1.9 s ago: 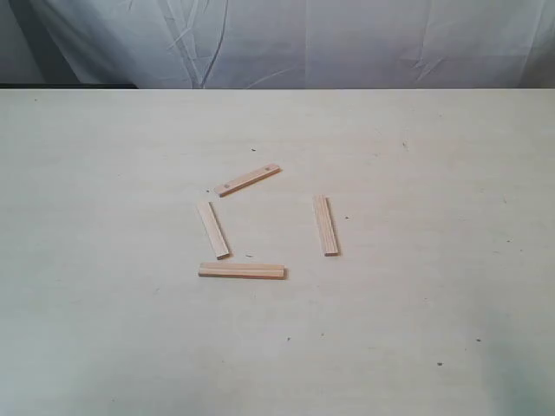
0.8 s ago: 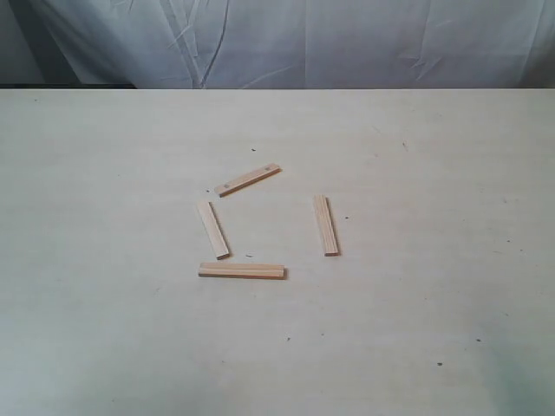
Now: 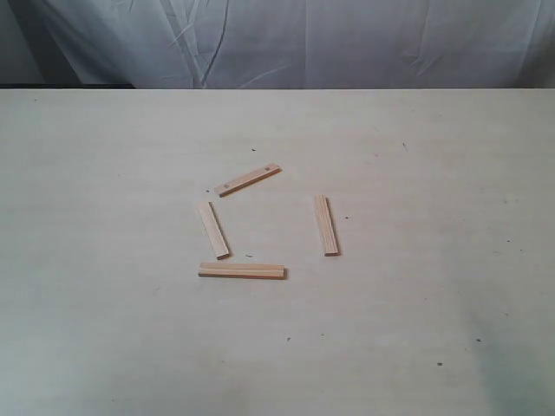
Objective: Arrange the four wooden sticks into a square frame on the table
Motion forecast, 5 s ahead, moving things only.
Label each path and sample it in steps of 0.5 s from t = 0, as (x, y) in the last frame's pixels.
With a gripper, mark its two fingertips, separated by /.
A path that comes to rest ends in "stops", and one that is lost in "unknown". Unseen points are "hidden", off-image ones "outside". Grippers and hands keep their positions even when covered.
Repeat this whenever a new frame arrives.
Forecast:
wooden stick with two dots: (248, 179) (248, 179) (248, 179) (248, 179) (248, 179) (248, 179) (248, 179) (248, 179) (247, 179) (262, 178) (303, 162)
striped wooden stick: (326, 225) (326, 225) (326, 225) (326, 225) (326, 225) (326, 225) (324, 225) (308, 179) (288, 185) (297, 188) (334, 175)
robot's left gripper: outside outside outside outside (135, 197)/(135, 197) (149, 215)/(149, 215) (146, 200)/(146, 200) (166, 136)/(167, 136) (198, 160)/(198, 159) (190, 161)/(190, 161) (203, 146)/(203, 145)
robot's right gripper: outside outside outside (550, 107)/(550, 107) (406, 189)/(406, 189) (315, 215)/(343, 214) (312, 238)/(328, 237) (296, 176)/(310, 172) (282, 195)/(294, 190) (292, 202)/(305, 198) (325, 183)/(340, 183)

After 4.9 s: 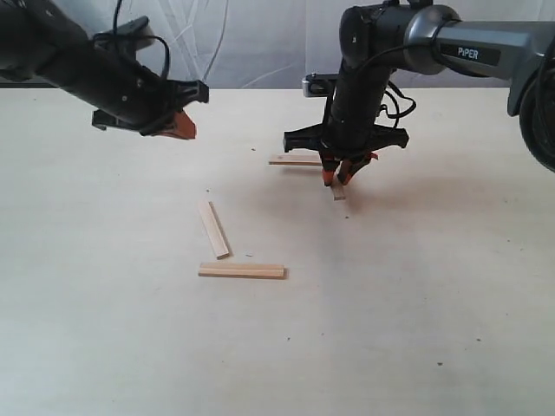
wooden stick with two dots: (304, 160) (303, 170) (301, 171) (298, 171) (297, 171) (297, 172) (277, 178) stops
striped wooden stick: (334, 173) (333, 181) (330, 182) (327, 182) (327, 182) (327, 183) (308, 192) (307, 192) (304, 192) stops
pale wooden stick: (213, 230) (213, 230) (213, 230) (214, 230) (208, 228) (200, 225) (238, 185) (238, 185) (238, 190) stops
robot's left gripper: (191, 129)/(192, 129) (200, 194)/(203, 193) (199, 218)/(232, 209) (203, 236)/(237, 232) (177, 229)/(208, 234) (194, 233)/(210, 234) (234, 188)/(249, 186) (234, 191)/(249, 190) (232, 187)/(246, 188) (234, 197)/(248, 198) (232, 199)/(257, 199)
robot's right gripper: (324, 184)/(339, 184) (325, 194)/(340, 193) (325, 194)/(339, 193) (318, 193)/(332, 193) (318, 194)/(333, 193) (318, 194)/(332, 193) (298, 201)/(312, 200) (297, 201)/(311, 201) (292, 199)/(307, 200) stops

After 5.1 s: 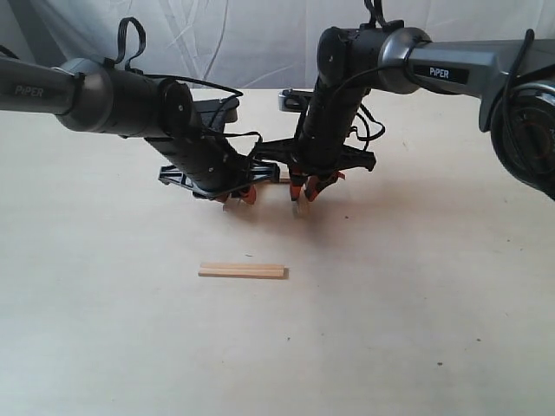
striped wooden stick: (302, 193) (302, 195) (302, 195) (300, 195) (299, 195) (297, 196) (297, 196) (297, 196) (297, 196) (297, 196) (291, 200)
thick wooden stick: (242, 270) (242, 270) (242, 270) (242, 270) (242, 270) (242, 270) (242, 270) (243, 270) (251, 266) (278, 203) (272, 207)
robot's left gripper: (233, 199)/(258, 198) (208, 171)/(234, 168) (209, 206)/(209, 206) (228, 216)/(228, 216) (237, 219)/(237, 219) (179, 167)/(179, 167) (88, 192)/(89, 192) (82, 189)/(83, 189) stops
robot's right gripper: (292, 199)/(307, 200) (293, 170)/(327, 176) (332, 199)/(333, 199) (312, 218)/(312, 218) (309, 221)/(309, 221) (315, 194)/(315, 194) (225, 260)/(231, 245) (229, 280)/(235, 255) (238, 282)/(240, 268) (272, 216)/(272, 201) (268, 219)/(268, 204)

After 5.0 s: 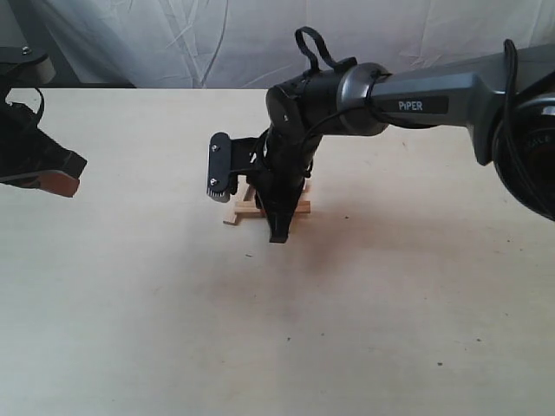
thick wooden stick: (272, 207) (271, 203) (251, 198) (255, 206) (250, 216) stops
robot's left gripper: (79, 190)/(79, 190) (79, 190)/(79, 190) (80, 189)/(80, 189) (80, 188)/(80, 188) (80, 187)/(80, 187) (135, 203)/(135, 203) (186, 222)/(187, 222) (202, 215)/(202, 215) (210, 206)/(210, 206) (209, 164)/(209, 163) (246, 153)/(246, 153)
robot's right gripper: (268, 219)/(268, 204) (266, 214)/(267, 200) (243, 207)/(247, 193) (247, 216)/(251, 202) (246, 221)/(253, 200) (283, 180)/(283, 180) (300, 193)/(300, 193) (304, 205)/(304, 205) (299, 204)/(299, 204) (291, 187)/(291, 187) (287, 196)/(287, 196)

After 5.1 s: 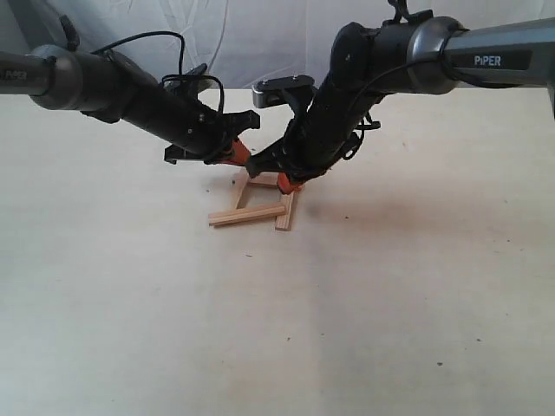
thick wooden stick: (247, 215) (247, 214) (245, 212) (244, 212) (244, 216) (244, 216) (241, 215) (236, 214) stops
robot's left gripper: (249, 158)/(249, 158) (242, 163)/(242, 163) (242, 168)/(243, 168) (247, 171)/(247, 170) (247, 170)/(248, 170) (247, 170)/(248, 170) (247, 170)/(248, 170) (247, 170)/(248, 170) (206, 143)/(207, 143) (176, 178)/(176, 178) (212, 189)/(212, 189)
robot's right gripper: (282, 190)/(282, 190) (275, 183)/(275, 183) (272, 190)/(272, 190) (274, 206)/(274, 206) (270, 200)/(270, 200) (326, 224)/(326, 224) (300, 234)/(300, 234) (287, 233)/(287, 233) (298, 234)/(298, 234) stops

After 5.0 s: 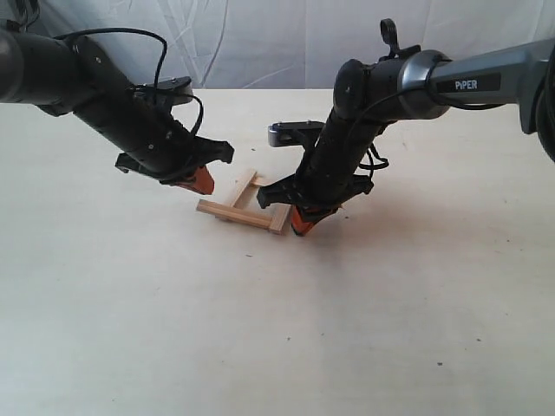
wooden stick with two dots: (274, 185) (274, 185) (274, 185) (274, 183) (273, 182) (276, 181) (280, 180) (281, 179) (281, 177) stops
striped wooden stick: (284, 205) (284, 205) (284, 205) (283, 202) (280, 202) (282, 201) (286, 200) (290, 199) (297, 196) (305, 191) (310, 188)
pale wooden stick: (237, 194) (237, 194) (237, 194) (236, 193) (233, 192) (235, 190) (240, 189) (243, 189) (247, 189) (253, 190) (258, 191)
thick wooden stick: (235, 215) (235, 215) (235, 215) (243, 215) (238, 213) (241, 212) (248, 211) (250, 213) (261, 211) (274, 210) (283, 210)
robot's left gripper: (212, 189)/(212, 189) (210, 193)/(210, 193) (189, 199)/(189, 198) (212, 195)/(213, 195) (210, 185)/(210, 185) (212, 199)/(213, 199) (213, 197)/(213, 197) (213, 192)/(214, 192) (229, 209)/(230, 209) (241, 209)/(242, 209) (220, 202)/(220, 202)
robot's right gripper: (298, 234)/(298, 234) (297, 233)/(297, 233) (296, 233)/(296, 233) (287, 230)/(287, 230) (284, 229)/(284, 229) (285, 230)/(285, 230) (291, 232)/(291, 232) (324, 204)/(324, 204) (322, 200)/(322, 200) stops

